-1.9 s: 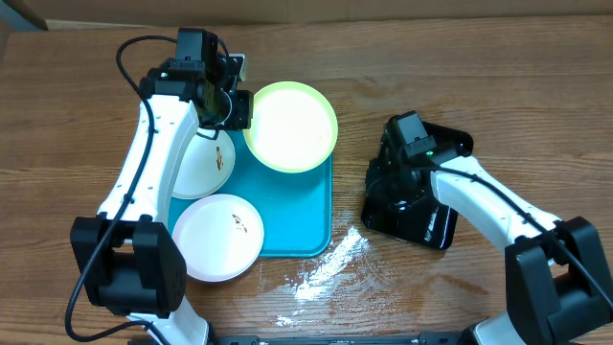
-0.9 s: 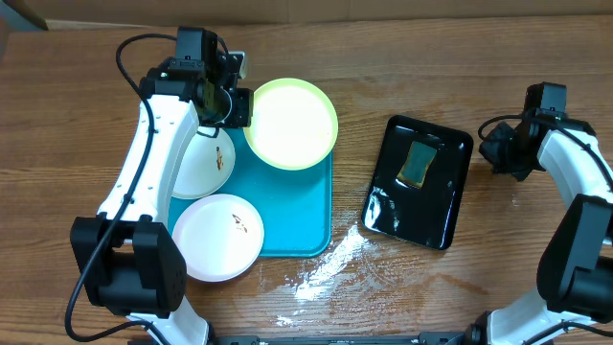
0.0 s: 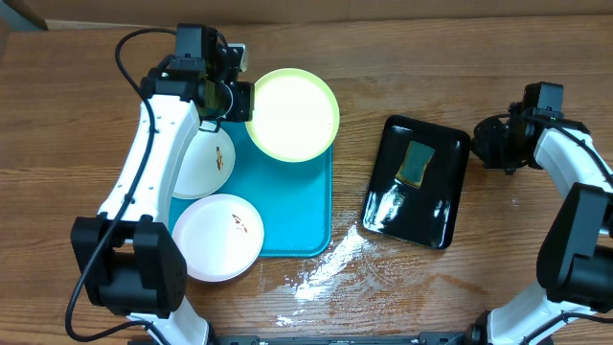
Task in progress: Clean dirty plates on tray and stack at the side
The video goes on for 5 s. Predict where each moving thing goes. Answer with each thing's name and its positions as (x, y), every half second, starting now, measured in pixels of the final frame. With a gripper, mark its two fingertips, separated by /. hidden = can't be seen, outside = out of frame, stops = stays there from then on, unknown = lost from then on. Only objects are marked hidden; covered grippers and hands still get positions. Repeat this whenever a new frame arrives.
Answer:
yellow plate: (292, 115) (307, 114) (339, 106) (385, 131) (403, 139) (394, 131) (354, 110) (314, 89) (217, 103) (105, 127) (98, 139)
black water tray: (416, 182) (401, 180) stops
green and yellow sponge: (415, 164) (394, 163) (390, 163) hidden hidden hidden hidden (390, 163) stops
robot's left gripper: (248, 106)/(248, 106) (262, 102)/(262, 102) (299, 88)/(299, 88) (349, 106)/(349, 106) (375, 119)/(375, 119) (379, 118)/(379, 118) (395, 128)/(395, 128) (313, 88)/(314, 88) (83, 109)/(83, 109) (67, 146)/(67, 145) (48, 161)/(68, 145)
robot's right gripper: (472, 150)/(472, 150) (442, 143)/(443, 144) (480, 154)/(482, 156) (483, 156)/(485, 158) (485, 157)/(488, 160) (485, 157)/(488, 160) (485, 158)/(488, 160) (485, 158)/(488, 161) (485, 157)/(489, 160) (499, 118)/(504, 121) (369, 141)/(378, 141)

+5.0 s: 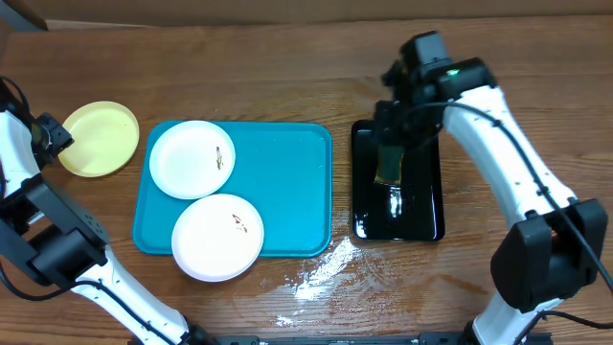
pinkish white plate: (217, 238) (217, 238) (217, 238) (217, 238) (217, 238) (219, 234) (222, 229) (224, 225) (227, 221) (230, 217) (231, 216)
white plate: (193, 160) (193, 160) (193, 160) (193, 160) (193, 160) (194, 157) (195, 153) (196, 150) (196, 148) stops
teal tray: (234, 188) (234, 188) (234, 188) (234, 188) (234, 188) (236, 184) (238, 181) (240, 178) (240, 174) stops
robot's left gripper: (48, 161)/(68, 145) (114, 148)/(123, 135) (110, 149)/(133, 135) (112, 198)/(132, 185) (126, 195)/(143, 188) (142, 205)/(155, 199) (144, 202)/(147, 200) (149, 191)/(151, 190) (129, 179)/(149, 167) (119, 146)/(119, 146) (164, 139)/(164, 139)
robot's right gripper: (369, 141)/(378, 141) (314, 169)/(318, 169) (321, 164)/(334, 165) (323, 161)/(336, 162) (323, 161)/(336, 162) (326, 165)/(333, 165) (330, 158)/(332, 158) (328, 152)/(336, 152) (314, 132)/(335, 134) (317, 183)/(318, 183) (330, 214)/(330, 214)

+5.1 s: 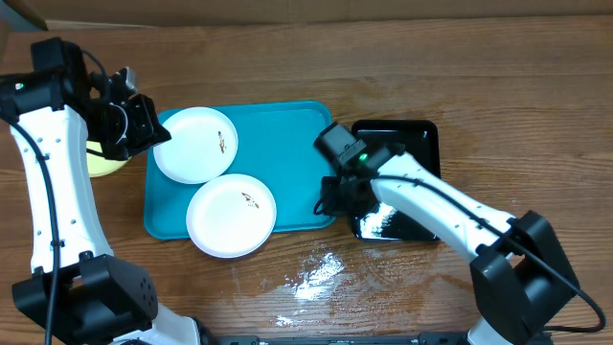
pinkish white plate: (231, 216) (231, 216) (231, 216) (232, 218) (233, 219) (233, 219) (233, 219) (239, 215) (269, 190) (280, 190) (283, 192)
robot's left gripper: (170, 137)/(170, 137) (173, 136)/(173, 136) (174, 138)/(174, 138) (173, 138)/(173, 138) (164, 172)/(171, 169) (158, 245)/(176, 232) (181, 245)/(191, 237) (198, 240)/(199, 240) (225, 205)/(226, 205) (231, 193)/(233, 192) (232, 205)/(245, 202)
robot's right gripper: (339, 210)/(339, 210) (331, 208)/(331, 208) (327, 214)/(327, 214) (328, 234)/(328, 234) (328, 172)/(350, 164) (365, 163)/(389, 160) (369, 160)/(394, 159) (371, 157)/(393, 158) (410, 136)/(434, 141) (411, 122)/(433, 128) (390, 141)/(413, 144)

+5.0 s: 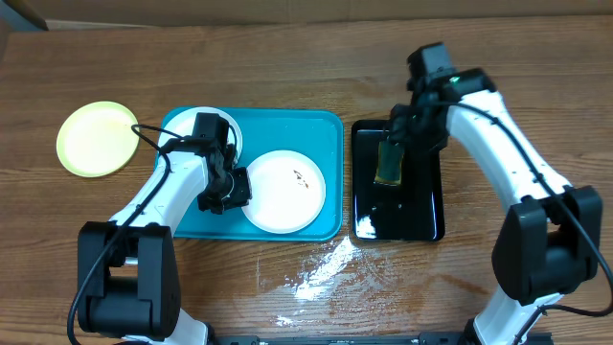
green and yellow sponge: (390, 163) (391, 164) (393, 171) (393, 176) (396, 174) (397, 174) (395, 172) (395, 172) (397, 175) stops
robot's right gripper: (390, 141)/(413, 144) (392, 168)/(396, 168) (385, 161)/(415, 164) (391, 188)/(406, 190) (378, 156)/(414, 158) (386, 168)/(400, 168) (374, 162)/(411, 162) (374, 163)/(407, 164) (384, 169)/(408, 170) (393, 174)/(402, 174) (399, 163)/(400, 163)

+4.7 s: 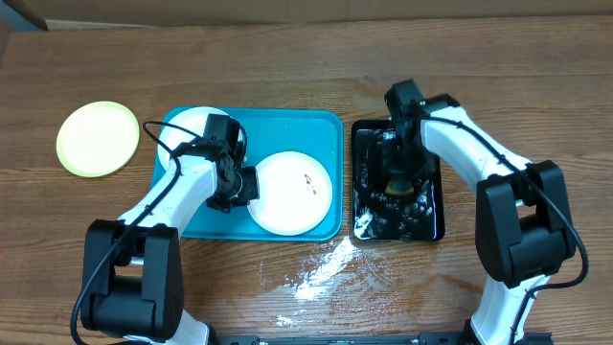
green and yellow sponge: (399, 178) (399, 171) (403, 168) (406, 168) (400, 166) (333, 178) (309, 187) (309, 192) (309, 191) (306, 182) (296, 167)
robot's right gripper: (399, 172)/(400, 172) (399, 162)/(400, 162) (401, 157)/(402, 157) (404, 164)/(405, 164) (403, 162)/(403, 163) (319, 172)/(319, 172) (298, 176)/(302, 175) (295, 188)/(323, 183) (313, 197)/(315, 197) (312, 186)/(313, 186) (305, 176)/(306, 176)

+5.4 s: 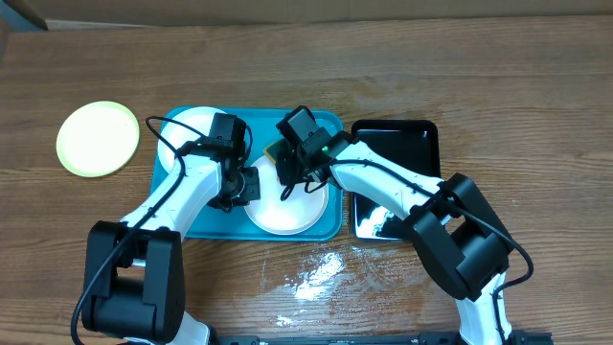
pinkish white plate: (286, 193) (286, 193) (284, 191) (283, 188) (266, 154) (283, 134) (300, 128) (255, 133) (105, 130) (98, 143) (98, 137)
green and yellow sponge: (282, 156) (296, 155) (355, 144) (414, 134) (448, 130) (430, 156) (417, 167) (409, 166) (393, 170) (392, 171) (391, 175)
robot's left gripper: (243, 198)/(243, 198) (243, 198)/(243, 198) (245, 199)/(245, 199) (240, 195)/(240, 195) (223, 155)/(224, 155) (243, 127)/(243, 127) (279, 108)/(279, 108) (224, 128)/(224, 128) (53, 170)/(54, 170) (63, 180)/(78, 158) (113, 153)/(128, 124)
robot's right gripper: (288, 170)/(288, 169) (296, 173)/(296, 172) (317, 160)/(318, 160) (421, 135)/(422, 135) (453, 136)/(453, 136) (429, 168)/(430, 168) (420, 173)/(421, 173) (406, 172)/(406, 172) (398, 177)/(399, 177) (397, 176)/(401, 176) (385, 167)/(411, 168)

